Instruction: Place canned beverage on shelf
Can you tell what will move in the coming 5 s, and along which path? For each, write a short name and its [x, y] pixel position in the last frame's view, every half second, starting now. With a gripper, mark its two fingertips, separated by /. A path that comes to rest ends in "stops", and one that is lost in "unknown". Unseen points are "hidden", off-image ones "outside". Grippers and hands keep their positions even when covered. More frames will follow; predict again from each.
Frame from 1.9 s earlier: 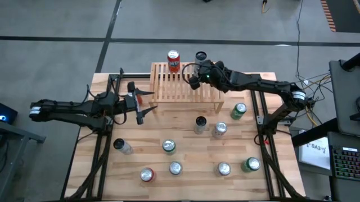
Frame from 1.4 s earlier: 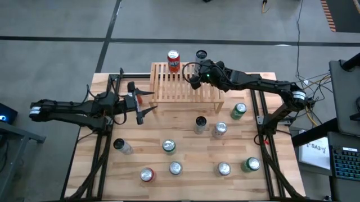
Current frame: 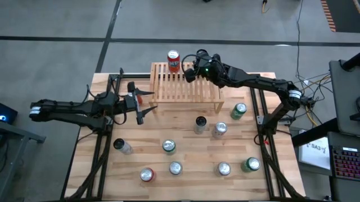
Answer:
robot's right gripper: [193, 62]/[193, 62] [196, 60]/[196, 59] [194, 64]/[194, 64] [203, 71]/[203, 71] [201, 69]/[201, 69] [197, 71]/[197, 71] [195, 63]/[195, 63] [196, 62]/[196, 62] [194, 67]/[194, 67] [199, 68]/[199, 68] [200, 66]/[200, 66]

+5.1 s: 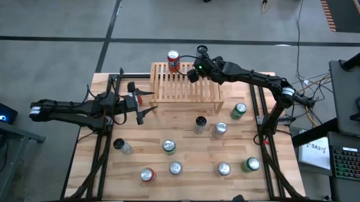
green soda can: [169, 148] [169, 148] [169, 148] [169, 148] [169, 148] [169, 148] [169, 148] [169, 148] [168, 148] [163, 137] [158, 112]
robot's left gripper: [155, 94]/[157, 106] [156, 95]/[159, 107] [160, 107]/[160, 119] [166, 119]/[164, 131] [165, 133]/[161, 144] [168, 134]/[164, 149] [171, 138]/[166, 152] [171, 141]/[167, 154] [171, 142]/[167, 153] [165, 132]/[160, 144] [160, 104]/[156, 116]
robot's right gripper: [200, 66]/[200, 66] [197, 76]/[197, 76] [196, 97]/[196, 97] [197, 120]/[197, 120] [200, 129]/[200, 129] stops

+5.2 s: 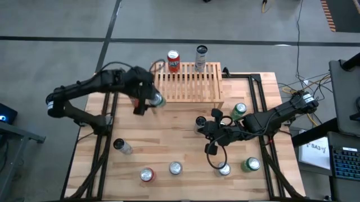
green soda can: [157, 100] [157, 90] stops
robot's left gripper: [158, 93]/[155, 105] [160, 84]/[157, 96] [159, 80]/[156, 91] [157, 81]/[155, 92] [157, 84]/[155, 94] [158, 83]/[155, 94] [158, 80]/[156, 92] [156, 72]/[155, 84] [156, 92]/[154, 98] [156, 107]/[156, 107] [157, 102]/[157, 102]
robot's right gripper: [197, 131]/[197, 131] [197, 131]/[197, 131] [197, 131]/[197, 131] [197, 131]/[197, 131] [197, 131]/[197, 131] [197, 131]/[197, 131] [197, 131]/[197, 131] [197, 131]/[197, 131] [195, 131]/[195, 131] [190, 124]/[190, 124] [188, 111]/[188, 111]

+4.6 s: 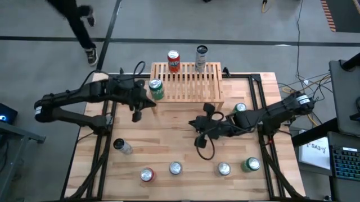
green soda can: [156, 90] [156, 90] [156, 90] [156, 88] [156, 87] [156, 85] [156, 85] [156, 84] [156, 82] stops
robot's left gripper: [156, 105]/[156, 105] [157, 101]/[157, 101] [158, 98]/[158, 98] [157, 95]/[157, 95] [159, 93]/[159, 93] [159, 95]/[159, 95] [156, 96]/[156, 96] [156, 92]/[156, 92] [156, 87]/[156, 87] [156, 84]/[156, 84] [155, 95]/[155, 95]
robot's right gripper: [188, 122]/[188, 122] [188, 110]/[188, 110] [188, 110]/[188, 110] [188, 110]/[188, 110] [188, 110]/[188, 110] [188, 110]/[188, 110] [188, 110]/[188, 110] [188, 110]/[188, 110] [188, 110]/[188, 110] [188, 110]/[188, 110] [187, 104]/[187, 104]

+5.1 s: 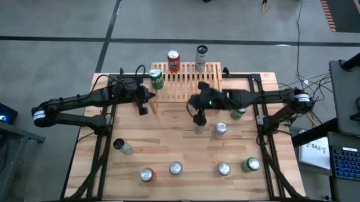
green soda can: [156, 79] [156, 79] [157, 77] [157, 75] [156, 73] [156, 72] stops
robot's left gripper: [155, 95]/[155, 95] [157, 92]/[157, 92] [155, 85]/[155, 85] [159, 83]/[159, 83] [157, 81]/[157, 81] [153, 82]/[153, 82] [148, 75]/[148, 75] [149, 73]/[149, 73] [157, 83]/[157, 83] [158, 79]/[158, 79] [156, 79]/[156, 79]

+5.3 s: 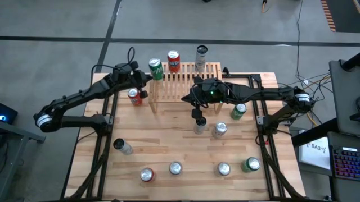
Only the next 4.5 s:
robot's left gripper: [152, 78]/[152, 78] [153, 74]/[153, 74] [155, 79]/[155, 79] [158, 76]/[158, 76] [158, 75]/[158, 75] [157, 77]/[157, 77] [159, 75]/[159, 75] [157, 72]/[157, 72] [157, 72]/[157, 72] [158, 75]/[158, 75]

